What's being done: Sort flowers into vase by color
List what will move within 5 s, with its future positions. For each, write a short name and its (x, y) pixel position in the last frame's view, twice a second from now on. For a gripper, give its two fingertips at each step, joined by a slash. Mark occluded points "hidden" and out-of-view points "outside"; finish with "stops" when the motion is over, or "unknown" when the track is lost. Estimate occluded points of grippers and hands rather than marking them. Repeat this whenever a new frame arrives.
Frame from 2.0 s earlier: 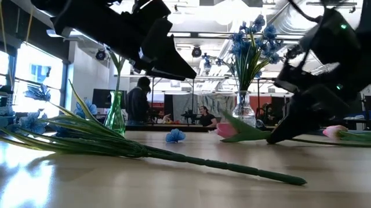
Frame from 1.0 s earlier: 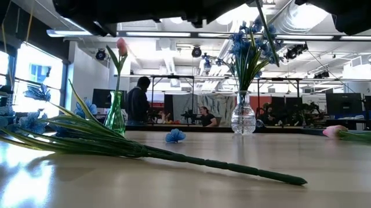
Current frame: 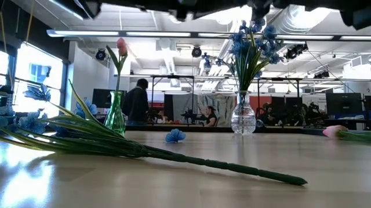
pink tulip: hidden (154, 26) (123, 40) (122, 49) (123, 47) (124, 50) (123, 69) (123, 77) stops
robot's left gripper: outside (149, 45)/(149, 45) (127, 47)/(127, 47) (124, 52)/(124, 52) (124, 50)/(125, 50) (128, 52)/(128, 52) (126, 73)/(128, 73) (118, 58)/(124, 56) (118, 48)/(120, 45) (131, 59)/(133, 54) (35, 65)/(24, 55)
robot's right gripper: outside outside/(255, 6) (252, 10)/(246, 21) (251, 8)/(245, 20) (251, 9)/(245, 21) (250, 8)/(245, 19) (250, 8)/(245, 19) (251, 10)/(245, 22) (271, 65)/(264, 72) (337, 131)/(339, 130) (266, 86)/(267, 91)

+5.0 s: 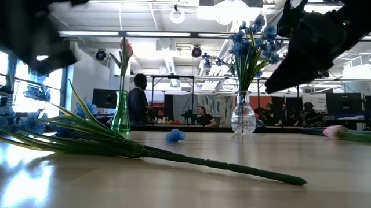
blue flower bunch: (116, 142) (139, 134) (139, 133) (139, 132) (174, 87) (209, 41) (217, 18) (217, 12) (240, 10) (256, 13) (257, 21)
robot's left gripper: (35, 65)/(24, 55) (138, 104)/(138, 104) (132, 96)/(134, 96) (128, 138)/(134, 140) (142, 137)/(143, 137) (203, 59)/(204, 59) (223, 11)/(223, 11) (223, 10)/(223, 10) (217, 44)/(220, 39) (203, 74)/(208, 71) (199, 73)/(206, 73)
robot's right gripper: (266, 86)/(267, 91) (260, 84)/(263, 88) (256, 100)/(259, 101) (254, 116)/(257, 115) (305, 32)/(292, 47) (299, 30)/(279, 42) (258, 16)/(251, 31) outside (217, 4)/(217, 4) (264, 13)/(264, 14) (250, 34)/(250, 34)

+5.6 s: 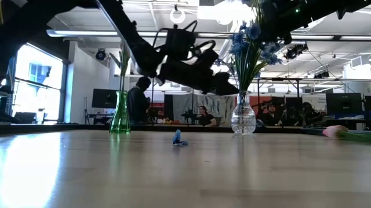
blue flower bunch: (257, 30) (257, 32) (257, 34) (256, 37) (253, 48) (251, 66) (254, 66) (257, 66) stops
clear glass vase: (243, 115) (243, 115) (244, 115) (244, 115) (248, 115) (258, 115) stops
robot's left gripper: (229, 90)/(238, 91) (239, 93)/(252, 94) (237, 97)/(250, 100) (236, 97)/(248, 97) (243, 92)/(253, 93) (248, 92)/(258, 94) (245, 92)/(255, 96) (231, 73)/(241, 76) (200, 35)/(208, 39) (143, 61)/(151, 68) (128, 63)/(136, 69)
robot's right gripper: (249, 40)/(249, 40) (250, 40)/(250, 40) (251, 42)/(251, 42) (248, 46)/(248, 46) (246, 54)/(246, 54) (244, 72)/(247, 72) (255, 50)/(262, 54) (275, 15)/(282, 22) (329, 54)/(333, 65) (360, 110)/(365, 107) (366, 127)/(366, 123)

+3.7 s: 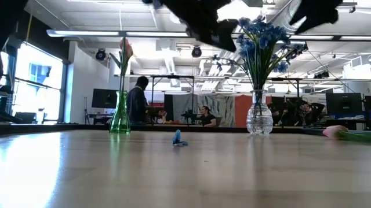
pink tulip: (356, 135) (356, 135) (356, 135) (356, 135) (331, 126) (306, 117) (281, 108) (267, 59) (252, 22) (242, 24) (195, 15)
robot's left gripper: (225, 48)/(235, 51) (178, 41)/(185, 47) (131, 66)/(138, 72) (127, 62)/(135, 68) (128, 60)/(136, 65) (127, 58)/(135, 63) (131, 57)/(138, 61) (170, 37)/(178, 40) outside outside outside
robot's right gripper: (290, 25)/(295, 33) (355, 89)/(361, 95) (366, 120)/(368, 116) (362, 133)/(362, 130) (309, 121)/(309, 121) (344, 141)/(345, 139) (282, 116)/(282, 117) outside outside outside outside

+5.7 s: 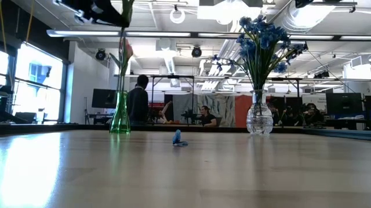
pink tulip: (123, 28) (122, 28) (121, 32) (121, 39) (122, 47) (123, 53) (128, 80) stops
robot's left gripper: (127, 24)/(127, 24) (126, 19)/(126, 19) (127, 23)/(127, 23) (126, 39)/(126, 39) (120, 42)/(125, 42) (120, 43)/(125, 42) (132, 60)/(132, 60) (137, 45)/(138, 44) (137, 40)/(137, 40) (174, 119)/(170, 120) (180, 139)/(178, 142)
robot's right gripper: outside outside outside outside outside outside outside/(254, 3) outside/(254, 7) (260, 6)/(255, 14) (257, 9)/(253, 17) (257, 9)/(253, 17)

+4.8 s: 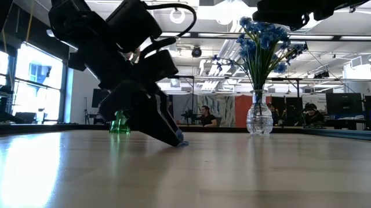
robot's left gripper: (179, 139)/(176, 144) (175, 125)/(175, 125) outside outside outside (185, 43)/(184, 40) (130, 25)/(130, 25) (101, 39)/(101, 39) (94, 43)/(94, 43) stops
robot's right gripper: (257, 9)/(253, 17) (257, 9)/(253, 17) (257, 12)/(253, 20) (251, 16)/(247, 23) outside/(294, 7) (313, 31)/(306, 38) (302, 4)/(296, 11) (313, 21)/(307, 27) (308, 35)/(303, 39) (304, 43)/(299, 47) (299, 49)/(295, 53)

